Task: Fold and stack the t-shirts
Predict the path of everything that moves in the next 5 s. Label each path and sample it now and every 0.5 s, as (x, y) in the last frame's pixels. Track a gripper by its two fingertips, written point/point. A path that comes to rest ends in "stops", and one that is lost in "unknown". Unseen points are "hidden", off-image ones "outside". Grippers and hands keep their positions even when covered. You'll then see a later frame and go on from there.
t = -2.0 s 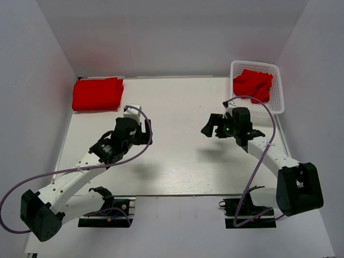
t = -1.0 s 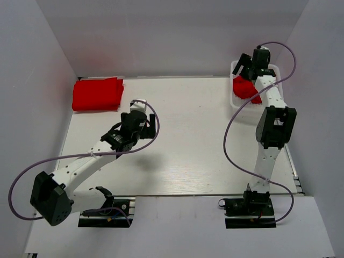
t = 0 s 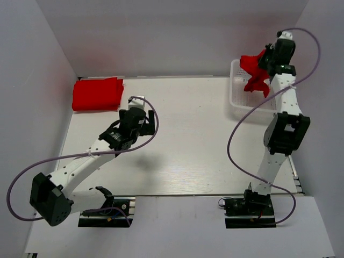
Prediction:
red t-shirt: (256, 70) (208, 66) (167, 145) (166, 148) (166, 148) (169, 145) (171, 118) (171, 86) (176, 88) (181, 89) (178, 99)
robot's left gripper: (133, 124)/(152, 124) (122, 137)/(141, 133) (120, 143)/(138, 139) (119, 164)/(137, 158) (124, 176)/(139, 169) (140, 161)/(140, 161) (131, 135)/(131, 135) (102, 67)/(102, 67) (97, 68)/(97, 68) (113, 22)/(113, 22) (97, 60)/(97, 60)
robot's right gripper: (260, 61)/(260, 61) (217, 54)/(218, 54) (200, 133)/(211, 130) (202, 120)/(216, 118) (173, 111)/(185, 103) (176, 112)/(178, 111) (187, 96)/(187, 96) (236, 34)/(236, 34) (241, 46)/(241, 46) (240, 17)/(240, 17) (247, 60)/(247, 60)

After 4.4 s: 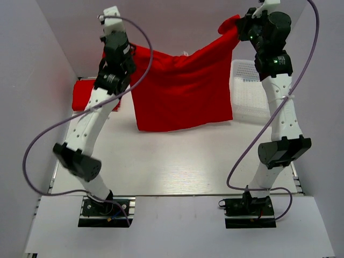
red t-shirt: (181, 86) (179, 96) (176, 107) (174, 114) (174, 114) (177, 117) (179, 128) (182, 134) (184, 129) (187, 124) (188, 121)
robot's left gripper: (113, 35)/(113, 35) (98, 38)/(98, 38) (107, 150)/(124, 141) (125, 135)/(141, 128) (137, 134)/(153, 130) (147, 112)/(162, 110) (154, 107)/(169, 108) (138, 113)/(154, 112) (138, 117)/(154, 115) (143, 96)/(157, 95) (145, 90)/(160, 91)
robot's right gripper: (239, 20)/(239, 20) (253, 30)/(253, 30) (219, 140)/(233, 143) (210, 135)/(224, 136) (202, 132)/(215, 133) (174, 167)/(184, 162) (155, 178)/(161, 165) (181, 137)/(196, 133) (200, 132)/(215, 133) (207, 134)/(221, 138) (209, 135)/(224, 138)

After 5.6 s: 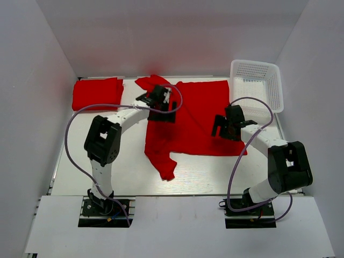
red t-shirt: (188, 121) (188, 121) (188, 121) (188, 121) (183, 123) (179, 125) (178, 125) (178, 122) (178, 116) stops
robot's left gripper: (157, 120)/(173, 121) (158, 130)/(172, 129) (164, 125)/(170, 125) (157, 130)/(157, 130) (125, 130)/(125, 130) (103, 138)/(117, 132) (123, 114)/(139, 111) (136, 106)/(151, 105) (138, 97)/(152, 96) (140, 94)/(157, 96) (162, 149)/(178, 156)
robot's right gripper: (213, 134)/(229, 138) (214, 136)/(230, 140) (215, 136)/(231, 140) (217, 136)/(233, 140) (219, 137)/(235, 141) (219, 137)/(234, 141) (211, 123)/(226, 125) (208, 120)/(222, 123) (208, 112)/(222, 115) (206, 107)/(222, 107) (224, 130)/(241, 136)

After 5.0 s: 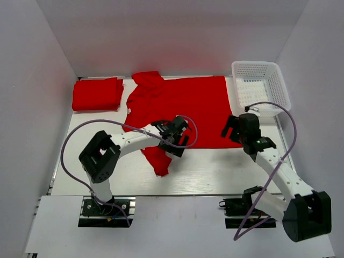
red t-shirt: (178, 116) (178, 116) (178, 116) (178, 116) (174, 121) (173, 128) (173, 128) (173, 128) (174, 123) (175, 117) (176, 117)
robot's left gripper: (162, 147)/(178, 154) (167, 158)/(178, 162) (166, 162)/(166, 162) (157, 158)/(157, 158) (137, 185)/(137, 185) (124, 186)/(142, 177) (137, 136)/(156, 132) (135, 113)/(151, 110) (139, 105)/(153, 102) (141, 99)/(156, 97) (127, 126)/(144, 122)
robot's right gripper: (224, 131)/(240, 136) (227, 137)/(244, 143) (227, 138)/(243, 144) (225, 142)/(242, 147) (224, 143)/(240, 148) (223, 144)/(239, 148) (214, 130)/(229, 133) (206, 116)/(221, 118) (210, 112)/(224, 113) (211, 109)/(226, 109) (209, 112)/(225, 112)

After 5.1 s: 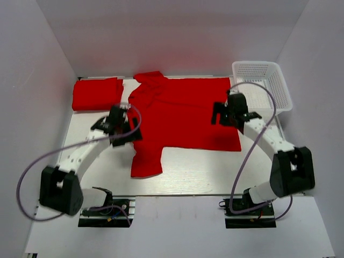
red t-shirt: (176, 117) (176, 117) (176, 117) (175, 118) (174, 118) (176, 115) (178, 111) (178, 107) (177, 105) stops
robot's left gripper: (124, 144)/(141, 139) (125, 180)/(138, 174) (136, 175)/(136, 175) (137, 180)/(137, 180) (141, 176)/(141, 176) (152, 144)/(152, 144) (152, 112)/(152, 112) (151, 96)/(151, 96) (147, 88)/(147, 88) (145, 85)/(146, 85) (134, 87)/(150, 86)
robot's right gripper: (212, 120)/(228, 122) (219, 129)/(234, 134) (224, 139)/(240, 144) (230, 146)/(245, 154) (235, 147)/(235, 147) (236, 146)/(236, 146) (234, 133)/(234, 133) (236, 124)/(236, 124) (235, 114)/(235, 114) (233, 110)/(235, 110) (216, 107)/(231, 109)

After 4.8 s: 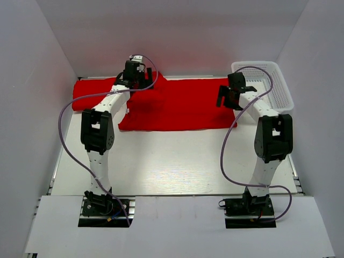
red t-shirt: (177, 104) (177, 104) (177, 106) (172, 132) (170, 141) (169, 144) stops
robot's left gripper: (136, 85)/(151, 85) (136, 97)/(151, 96) (138, 126)/(153, 123) (132, 164)/(147, 159) (127, 131)/(142, 124) (129, 98)/(144, 93) (131, 99)/(143, 96) (138, 96)/(138, 96) (138, 99)/(138, 99) (139, 98)/(139, 98) (138, 94)/(138, 94)
robot's right gripper: (220, 106)/(236, 109) (207, 111)/(222, 111) (207, 121)/(222, 123) (210, 150)/(224, 153) (208, 139)/(223, 140) (207, 117)/(223, 119) (211, 117)/(226, 119) (211, 115)/(227, 118) (212, 106)/(227, 111) (219, 109)/(223, 110) (220, 111)/(220, 111)

